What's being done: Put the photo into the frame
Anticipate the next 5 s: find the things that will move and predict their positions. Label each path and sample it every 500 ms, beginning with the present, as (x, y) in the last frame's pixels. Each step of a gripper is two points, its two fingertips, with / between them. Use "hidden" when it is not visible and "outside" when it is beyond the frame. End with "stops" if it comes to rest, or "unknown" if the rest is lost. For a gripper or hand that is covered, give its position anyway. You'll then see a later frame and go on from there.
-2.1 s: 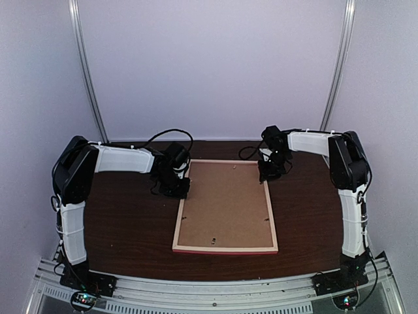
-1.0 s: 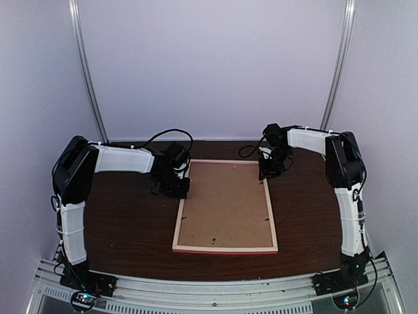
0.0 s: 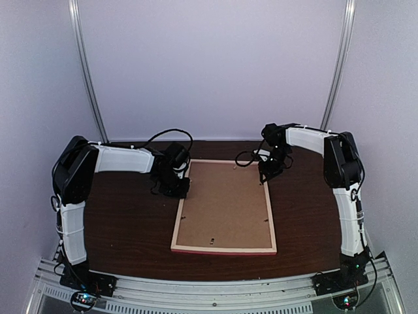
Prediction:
pink picture frame with photo: (225, 204) (225, 204) (224, 207) (226, 207) (228, 208) (231, 209) (229, 210) (228, 211) (227, 211) (225, 212) (226, 217)
robot's left gripper: (182, 197)/(185, 197) (182, 196)/(185, 197) (182, 196)/(185, 197) (180, 196)/(185, 196) (173, 191)/(188, 193) (168, 176)/(187, 179) (169, 172)/(186, 177) (176, 178)/(186, 182) (180, 181)/(183, 182) (166, 193)/(170, 193) (167, 206)/(172, 206)
robot's right gripper: (263, 183)/(268, 181) (263, 183)/(269, 181) (262, 185)/(271, 186) (261, 202)/(272, 202) (268, 200)/(272, 200) (263, 189)/(265, 188) (251, 185)/(254, 184) (252, 188)/(259, 186) (274, 191)/(285, 190) (281, 203)/(294, 203) (280, 213)/(292, 215)

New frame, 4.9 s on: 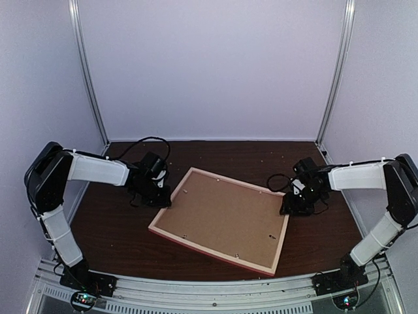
robot's left gripper: (166, 205)/(171, 205) (164, 217)/(176, 218) (158, 205)/(178, 209) (156, 206)/(176, 209) (156, 204)/(177, 205) (159, 207)/(179, 207) (162, 211)/(176, 212) (164, 215)/(173, 215) (164, 215)/(170, 215) (162, 216)/(173, 216) (163, 218)/(169, 218)
robot's right gripper: (280, 213)/(293, 214) (286, 214)/(291, 215) (279, 202)/(282, 202) stops

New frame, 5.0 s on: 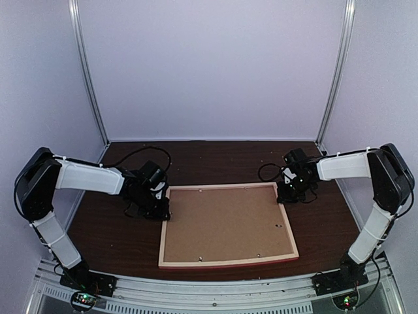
robot's left gripper: (163, 218)/(169, 218) (164, 218)/(168, 218) (166, 213)/(170, 213) (167, 212)/(171, 212) (167, 212)/(171, 212) (167, 212)/(171, 212) (167, 212)/(171, 212) (167, 212)/(171, 212) (167, 212)/(171, 212) (166, 211)/(173, 211) (161, 207)/(179, 209)
robot's right gripper: (278, 201)/(280, 202) (276, 205)/(287, 205) (281, 215)/(294, 215) (277, 223)/(292, 222) (277, 227)/(291, 226) (278, 225)/(289, 225) (281, 223)/(289, 223) (283, 223)/(289, 222) (284, 222)/(289, 222) (281, 221)/(290, 221) (285, 224)/(297, 224)

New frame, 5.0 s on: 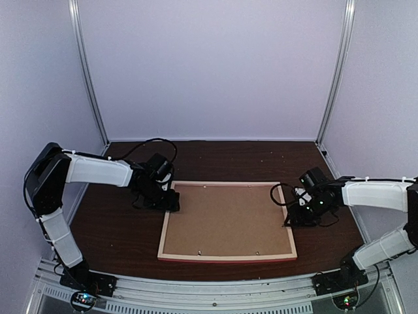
pink picture frame with photo: (227, 220) (227, 220) (224, 217) (222, 212) (222, 209) (222, 208) (221, 206) (220, 202) (219, 197) (214, 182) (206, 160)
robot's left gripper: (161, 207)/(179, 209) (158, 194)/(179, 195) (187, 201)/(205, 214) (218, 229)/(224, 254) (226, 234)/(227, 257) (224, 232)/(225, 252) (224, 232)/(224, 244) (220, 229)/(221, 237) (218, 217)/(218, 224) (218, 187)/(218, 194) (202, 148)/(203, 155)
robot's right gripper: (285, 224)/(297, 224) (284, 233)/(293, 233) (285, 226)/(288, 226) (281, 213)/(284, 213) (283, 212)/(286, 212) (282, 211)/(285, 211) (282, 211)/(285, 211) (278, 207)/(285, 208) (285, 180)/(296, 181) (286, 164)/(297, 165) (288, 142)/(303, 142)

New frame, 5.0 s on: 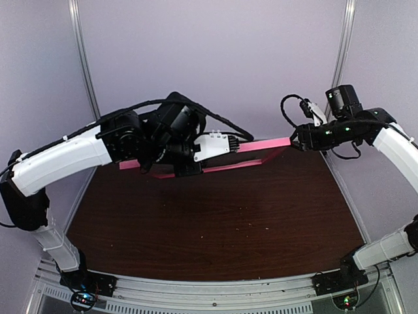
pink picture frame with photo: (206, 160) (185, 158) (184, 162) (183, 171) (182, 180) (182, 185) (186, 186) (194, 186) (201, 188) (208, 192) (211, 193)
robot's left gripper: (204, 150)/(205, 157) (181, 140)/(183, 146) (172, 143)/(173, 149) (172, 149)/(173, 155) (170, 149)/(170, 154) (170, 139)/(172, 148) (159, 115)/(172, 140) (132, 102)/(154, 122) (139, 130)/(161, 147) (143, 142)/(165, 158) (144, 155)/(165, 171)
robot's right gripper: (288, 143)/(303, 143) (275, 144)/(286, 137) (258, 152)/(265, 139) (243, 153)/(245, 141) (243, 153)/(243, 146) (244, 161)/(244, 157) (245, 164)/(245, 161) (252, 161)/(253, 160) (255, 165)/(257, 166) (260, 174)/(262, 177) (263, 174)/(268, 180)

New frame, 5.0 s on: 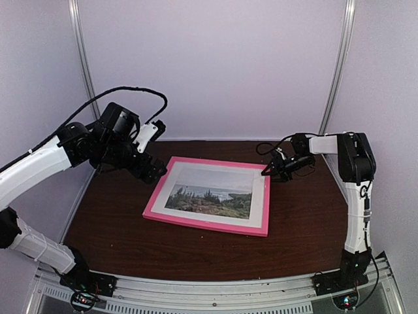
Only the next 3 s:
robot's left gripper: (144, 155)/(165, 171) (144, 162)/(167, 175) (126, 160)/(151, 168) (106, 166)/(131, 168) (98, 170)/(123, 171) stops
robot's right gripper: (263, 174)/(268, 180) (269, 166)/(277, 171) (284, 151)/(300, 152) (281, 163)/(304, 158) (297, 163)/(322, 158) (304, 160)/(329, 155) (304, 160)/(329, 155)

